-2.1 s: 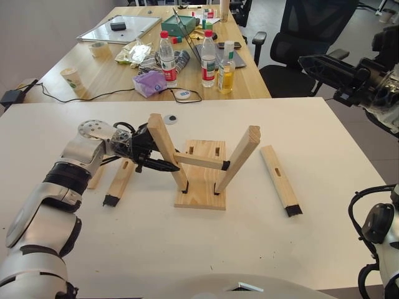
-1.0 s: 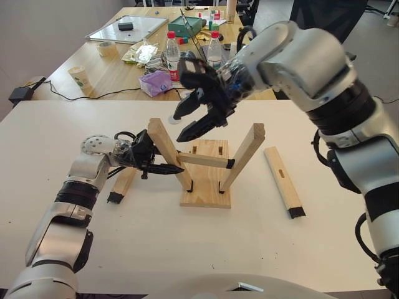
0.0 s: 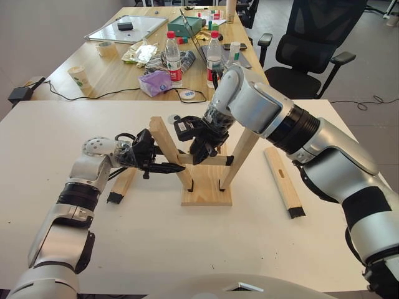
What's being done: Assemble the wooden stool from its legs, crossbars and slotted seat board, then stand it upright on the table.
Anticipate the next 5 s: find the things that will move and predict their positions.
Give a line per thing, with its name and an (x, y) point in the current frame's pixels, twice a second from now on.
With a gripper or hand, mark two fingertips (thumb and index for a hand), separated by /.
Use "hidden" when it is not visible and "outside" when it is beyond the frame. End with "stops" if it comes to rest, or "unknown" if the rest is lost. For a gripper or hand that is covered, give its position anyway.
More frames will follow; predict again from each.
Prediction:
wooden leg with black tip: (171, 154) (176, 154) (180, 155) (185, 160) (191, 167) (191, 162) (191, 162) (190, 163) (191, 163) (193, 163) (188, 160)
wooden leg with black tip: (242, 156) (244, 155) (246, 154) (251, 152) (257, 150) (256, 147) (256, 147) (255, 149) (256, 150) (258, 149) (253, 149)
wooden crossbar with black tip: (206, 159) (209, 160) (213, 160) (217, 162) (223, 165) (223, 161) (223, 161) (222, 162) (222, 162) (224, 162) (219, 161)
left gripper: (186, 168)/(185, 153) (190, 169)/(189, 153) (194, 170)/(192, 154) (198, 182)/(194, 166) (202, 197)/(196, 181) (181, 149)/(175, 126) (191, 71)/(184, 43) (214, 104)/(211, 89) (202, 163)/(201, 158) (175, 190)/(173, 186) (166, 194)/(164, 190)
right gripper: (194, 164)/(191, 150) (196, 165)/(194, 152) (199, 165)/(197, 153) (210, 119)/(215, 103) (223, 62)/(237, 40) (282, 41)/(305, 27) (308, 18)/(337, 10) (272, 59)/(286, 57) (257, 112)/(262, 109) (266, 136)/(272, 132) (261, 156)/(268, 150)

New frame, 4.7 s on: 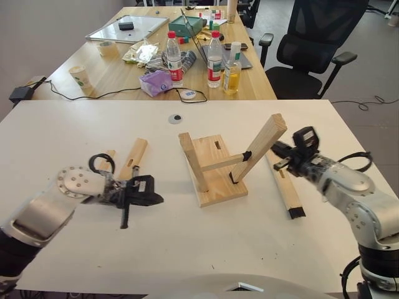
slotted wooden seat board: (214, 169) (209, 167) (204, 165) (209, 175) (212, 183) (213, 181) (215, 171) (215, 171) (214, 169) stops
wooden leg with black tip: (194, 163) (183, 158) (173, 154) (169, 149) (167, 146) (176, 139) (208, 111) (213, 110) (225, 111) (232, 111) (232, 112)
wooden leg with black tip: (259, 148) (250, 150) (241, 152) (221, 171) (205, 186) (198, 176) (169, 134) (172, 131) (178, 120) (181, 113) (182, 113)
wooden crossbar with black tip: (225, 162) (215, 161) (206, 159) (194, 165) (184, 169) (186, 160) (191, 126) (194, 124) (202, 119) (207, 116) (207, 116)
left gripper: (164, 201)/(161, 197) (168, 190)/(165, 185) (171, 179)/(168, 173) (161, 169)/(159, 163) (156, 175)/(155, 168) (168, 211)/(170, 203) (173, 158)/(172, 150) (181, 193)/(181, 184) (162, 140)/(158, 131) (131, 126)/(121, 120) (102, 156)/(89, 153)
right gripper: (269, 146)/(276, 141) (256, 162)/(263, 157) (243, 179)/(251, 173) (245, 172)/(252, 164) (247, 165)/(252, 156) (245, 169)/(250, 161) (241, 190)/(243, 179) (246, 150)/(252, 142) (260, 146)/(266, 138) (276, 145)/(284, 137) (288, 146)/(297, 138)

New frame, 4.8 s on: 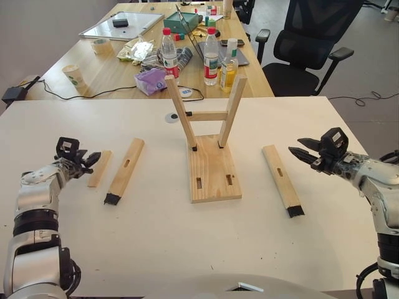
plain wooden crossbar: (100, 169) (101, 169) (102, 168) (115, 140) (174, 30) (229, 50) (231, 59) (258, 88) (285, 117) (295, 148) (292, 153)
left gripper: (101, 153)/(87, 150) (103, 160)/(91, 158) (105, 168)/(94, 167) (119, 144)/(111, 143) (181, 29)/(175, 29) (233, 64)/(225, 62) (233, 73)/(226, 72) (213, 82)/(207, 81) (193, 91)/(188, 90) (197, 92)/(191, 92) (197, 92)/(191, 92)
right gripper: (289, 148)/(297, 140) (287, 143)/(296, 135) (286, 139)/(295, 131) (287, 109)/(299, 102) (291, 0)/(312, 0) (248, 0)/(265, 0) (234, 0)/(244, 0) (257, 49)/(267, 47) (281, 97)/(291, 95) (293, 132)/(303, 131) (291, 137)/(302, 137)
hand on the right: outside outside outside outside outside outside outside outside (339, 74)/(340, 84) (294, 59)/(294, 66) (302, 44)/(294, 55)

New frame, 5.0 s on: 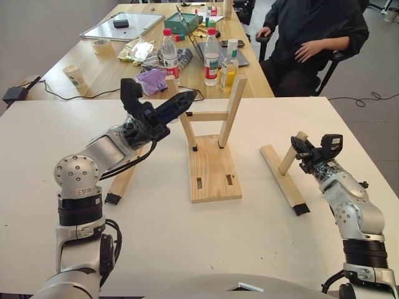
plain wooden crossbar: (292, 153) (294, 158) (297, 162) (297, 162) (294, 162) (306, 110) (307, 32) (262, 29) (254, 36) (252, 37) (237, 28)
wooden leg with black tip: (284, 179) (287, 180) (289, 181) (288, 181) (287, 180) (288, 138) (274, 77) (233, 80) (222, 88) (219, 89) (212, 83)
black office chair: (309, 49) (304, 49) (300, 50) stops
left gripper: (197, 92)/(191, 92) (199, 91)/(193, 90) (200, 89)/(195, 88) (197, 87)/(191, 87) (193, 89)/(188, 89) (200, 102)/(193, 100) (214, 110)/(206, 108) (224, 82)/(214, 85) (222, 71)/(214, 77) (220, 70)/(213, 76) (210, 61)/(204, 67)
right gripper: (291, 137)/(302, 137) (294, 144)/(305, 146) (293, 155)/(306, 157) (281, 176)/(300, 172) (281, 189)/(298, 183) (290, 155)/(306, 146) (287, 102)/(303, 84) (256, 107)/(268, 85) (247, 115)/(258, 94) (245, 116)/(255, 95) (245, 112)/(254, 91)
hand on the left: (266, 35)/(259, 37) (253, 38)/(248, 40) (242, 40)/(238, 42) (242, 37)/(238, 39) (254, 41)/(251, 44) (265, 50)/(263, 54) outside outside outside outside (257, 46)/(255, 49)
hand on the right: (302, 44)/(294, 55) (289, 60)/(286, 68) (277, 72)/(276, 77) (274, 71)/(272, 77) (280, 69)/(281, 75) (281, 69)/(282, 74) outside (271, 72)/(271, 77) stops

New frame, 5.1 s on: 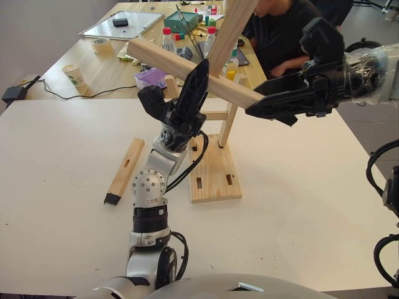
wooden leg with black tip: (232, 111) (232, 111) (232, 111) (232, 111) (232, 111) (233, 111) (233, 111) (232, 113) (236, 113) (240, 112) (244, 112)
wooden leg with black tip: (181, 113) (181, 113) (181, 113) (181, 113) (182, 113) (183, 113) (181, 113) (181, 115) (185, 113) (189, 112) (193, 111)
wooden crossbar with black tip: (207, 116) (207, 116) (207, 116) (207, 116) (207, 116) (207, 116) (207, 116) (206, 118) (210, 117) (214, 116) (218, 115)
plain wooden crossbar: (233, 26) (224, 78) (215, 130) (212, 145) (209, 148) (203, 149) (202, 148) (208, 156) (214, 156) (220, 156) (226, 156)
wooden leg with black tip: (211, 81) (196, 110) (181, 140) (177, 149) (175, 153) (169, 156) (168, 154) (171, 155) (179, 154) (186, 153) (193, 152)
left gripper: (208, 59)/(202, 65) (202, 101)/(196, 99) (196, 143)/(191, 133) (194, 156)/(189, 143) (191, 161)/(187, 148) (185, 164)/(183, 151) (184, 163)/(182, 150) (186, 168)/(186, 153) (190, 173)/(189, 156) (193, 178)/(191, 159) (196, 183)/(194, 162)
right gripper: (245, 111)/(253, 90) (266, 85)/(275, 70) (287, 60)/(296, 50) (287, 58)/(295, 49) (282, 64)/(288, 54) (280, 73)/(286, 64) (279, 69)/(286, 59) (279, 73)/(286, 65) (284, 75)/(293, 67) (290, 77)/(300, 69) (295, 79)/(307, 71)

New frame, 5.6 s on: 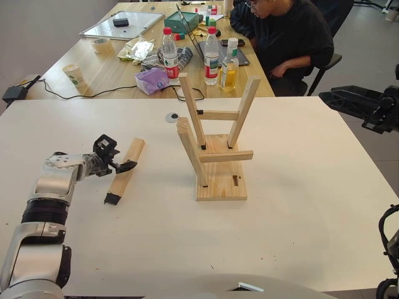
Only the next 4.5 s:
wooden leg with black tip: (125, 171) (125, 156) (126, 80) (200, 44) (235, 50) (239, 73) (239, 83) (240, 85) (256, 82) (300, 67)
left gripper: (137, 163)/(120, 166) (137, 159)/(120, 153) (133, 89)/(119, 85) (218, 19)/(207, 19) (247, 37)/(234, 35) (245, 102)/(236, 88) (243, 129)/(237, 110) (242, 129)/(236, 109) (230, 116)/(225, 95) (203, 80)/(199, 56)
right gripper: (319, 95)/(331, 88) (317, 88)/(330, 83) (339, 49)/(351, 45) (286, 8)/(303, 8) (259, 7)/(291, 1) (231, 20)/(253, 12) (215, 49)/(230, 41) (211, 74)/(225, 66) (234, 63)/(248, 56) (293, 31)/(306, 26)
hand on the left: (256, 45)/(255, 49) (256, 46)/(255, 50) (257, 45)/(256, 49) (256, 45)/(255, 49) outside outside outside outside (263, 18)/(259, 15) (258, 38)/(256, 39)
hand on the right: (271, 71)/(271, 77) (271, 73)/(271, 78) (273, 71)/(272, 76) (272, 71)/(272, 76) (272, 71)/(273, 77) outside outside outside (275, 27)/(273, 22) (275, 62)/(272, 64)

